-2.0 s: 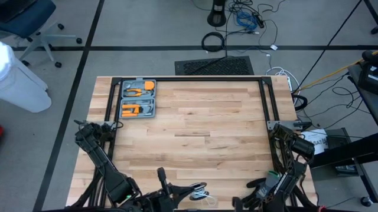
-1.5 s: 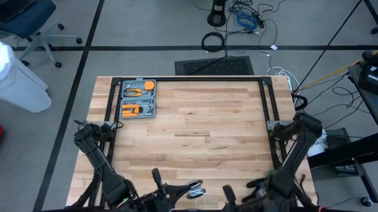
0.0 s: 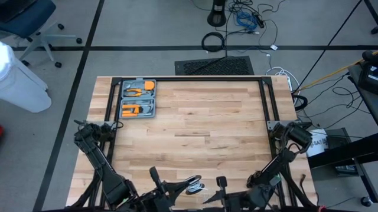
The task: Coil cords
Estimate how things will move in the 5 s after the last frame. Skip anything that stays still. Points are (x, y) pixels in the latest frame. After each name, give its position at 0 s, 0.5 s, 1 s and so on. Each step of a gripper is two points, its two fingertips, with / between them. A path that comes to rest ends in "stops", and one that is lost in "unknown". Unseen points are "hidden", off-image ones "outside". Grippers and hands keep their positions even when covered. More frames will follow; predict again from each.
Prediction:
black cord spool: (194, 185) (196, 188) (197, 190) (199, 193) (200, 196) (201, 198) (201, 198) (207, 189) (213, 180) (221, 184) (226, 188)
white cord: (195, 185) (197, 189) (199, 193) (200, 196) (201, 199) (201, 200) (201, 200) (207, 190) (213, 180) (221, 185) (226, 188)
robot's left gripper: (188, 183)/(188, 183) (188, 183)/(188, 183) (189, 185)/(189, 185) (196, 189)/(196, 189) (197, 191)/(197, 191) (198, 193)/(198, 193) (200, 193)/(200, 193) (199, 186)/(200, 191) (188, 195)/(189, 202) (200, 210)/outside (210, 199)/outside
robot's right gripper: (202, 208)/(202, 203) (203, 205)/(202, 200) (211, 193)/(212, 188) (214, 195)/(215, 190) (208, 194)/(209, 189) (205, 193)/(206, 188) (203, 194)/(203, 193) (205, 185)/(205, 185) (214, 171)/(214, 171) (227, 178)/(227, 178) (233, 184)/(233, 184)

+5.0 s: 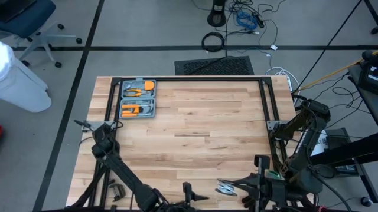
black cord spool: (226, 188) (226, 188) (226, 191) (226, 192) (226, 192) (226, 193) (224, 194) (218, 190) (213, 184) (209, 178) (207, 170)
white cord: (226, 188) (226, 189) (226, 193) (225, 192) (224, 192) (223, 191) (216, 192) (210, 189) (207, 184) (206, 177) (207, 171)
robot's left gripper: (210, 199)/outside (212, 190)/(216, 203) (217, 193)/(219, 204) (218, 196)/(220, 202) (218, 195)/(218, 195) (206, 180)/(206, 180) (182, 179)/(182, 179) (178, 186)/(178, 186) (193, 180)/(193, 180) (195, 166)/(195, 166) (197, 171)/(197, 171)
robot's right gripper: (233, 184)/(233, 184) (233, 184)/(233, 184) (233, 187)/(233, 187) (233, 187)/(233, 187) (233, 187)/(233, 187) (233, 188)/(233, 188) (232, 192)/(232, 192) (223, 186)/(223, 186) (216, 181)/(216, 181) (213, 175)/(213, 175) (213, 164)/(213, 164)

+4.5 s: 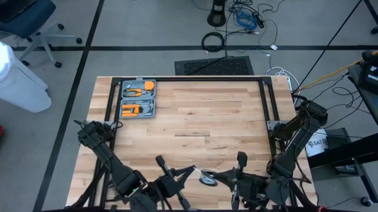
black cord spool: (209, 178) (207, 170) (206, 163) (206, 164) (208, 167) (216, 177) (218, 179) (219, 181) stops
white cord: (206, 177) (207, 171) (208, 165) (207, 165) (209, 168) (217, 177) (219, 180) (220, 183) (221, 184) stops
robot's left gripper: (195, 166)/(195, 166) (197, 171)/(197, 171) (212, 176)/(212, 176) (215, 179)/(215, 179) (212, 184)/(214, 190) (205, 196)/(206, 204) (214, 205)/outside (218, 201)/(219, 208) (222, 201)/(223, 209) (225, 205)/outside (225, 205)/outside
robot's right gripper: (213, 175)/(213, 175) (213, 164)/(213, 164) (211, 160)/(211, 160) (211, 161)/(211, 161) (213, 163)/(213, 163) (222, 173)/(222, 173) (225, 175)/(225, 175) (226, 179)/(226, 179) stops

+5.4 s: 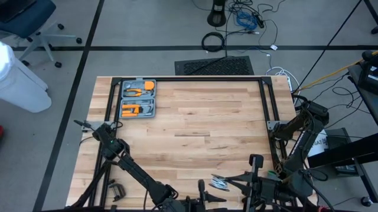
black cord spool: (220, 183) (220, 183) (220, 183) (220, 183) (220, 185) (221, 189) (216, 186) (207, 177) (208, 169) (205, 161) (204, 158)
white cord: (222, 186) (223, 187) (223, 187) (219, 184) (216, 185) (213, 187) (207, 183) (200, 177) (203, 169) (203, 163) (203, 163)
robot's left gripper: (226, 202)/(227, 210) (226, 203)/(227, 209) (227, 202)/(227, 203) (211, 180)/(212, 180) (193, 182)/(193, 182) (189, 175)/(189, 175) (175, 172)/(175, 172) (175, 175)/(175, 175) (183, 161)/(183, 161) (201, 173)/(201, 173) (205, 182)/(205, 182)
robot's right gripper: (226, 179)/(226, 179) (226, 179)/(226, 179) (226, 179)/(226, 179) (226, 180)/(226, 180) (226, 180)/(226, 180) (227, 186)/(227, 186) (223, 184)/(223, 184) (213, 174)/(213, 174) (213, 167)/(213, 167) (210, 158)/(210, 158) (209, 155)/(209, 155)

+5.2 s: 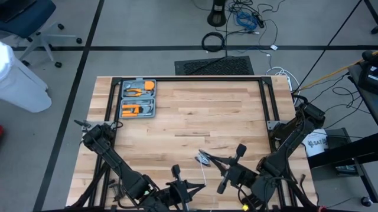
black cord spool: (204, 158) (203, 158) (203, 158) (203, 159) (203, 160) (203, 161) (204, 162) (209, 166) (216, 175) (221, 180) (221, 182)
white cord: (204, 164) (204, 162) (204, 162) (204, 162) (204, 162) (204, 162) (204, 163) (209, 167) (216, 176) (221, 181) (222, 182)
robot's left gripper: (205, 186)/(205, 186) (207, 175)/(207, 175) (209, 179)/(209, 179) (210, 178)/(210, 178) (214, 176)/(214, 176) (213, 179)/(213, 179) (213, 176)/(213, 176) (209, 183)/(210, 186) (209, 192)/(210, 197) outside (219, 200)/(220, 211)
robot's right gripper: (209, 156)/(209, 156) (209, 156)/(209, 156) (209, 156)/(209, 156) (209, 156)/(209, 156) (208, 158)/(208, 158) (208, 158)/(208, 158) (208, 160)/(208, 160) (214, 162)/(214, 162) (222, 170)/(222, 170) (227, 177)/(227, 177) (228, 177)/(228, 177)

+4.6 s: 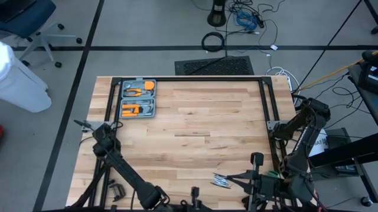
black cord spool: (221, 181) (221, 182) (221, 183) (221, 184) (222, 184) (222, 184) (222, 184) (222, 185) (222, 185) (220, 188) (215, 187)
white cord: (221, 181) (222, 182) (222, 184) (222, 184) (222, 184) (223, 185) (222, 185) (222, 185) (222, 185) (217, 189) (212, 188)
robot's left gripper: outside (220, 201)/outside (229, 195)/(230, 207) (233, 186)/(235, 197) (239, 192)/(239, 203) (240, 189)/(240, 200) (240, 190)/(240, 197) (239, 190)/(239, 191) (222, 185)/(222, 185) (206, 185)/(206, 185) (193, 199)/(193, 199)
robot's right gripper: (227, 177)/(227, 177) (228, 177)/(228, 177) (228, 180)/(228, 180) (228, 180)/(228, 180) (228, 180)/(228, 180) (228, 180)/(228, 180) (228, 180)/(228, 180) (228, 180)/(228, 180) (229, 181)/(229, 181) (228, 181)/(228, 181) (223, 191)/(223, 191)

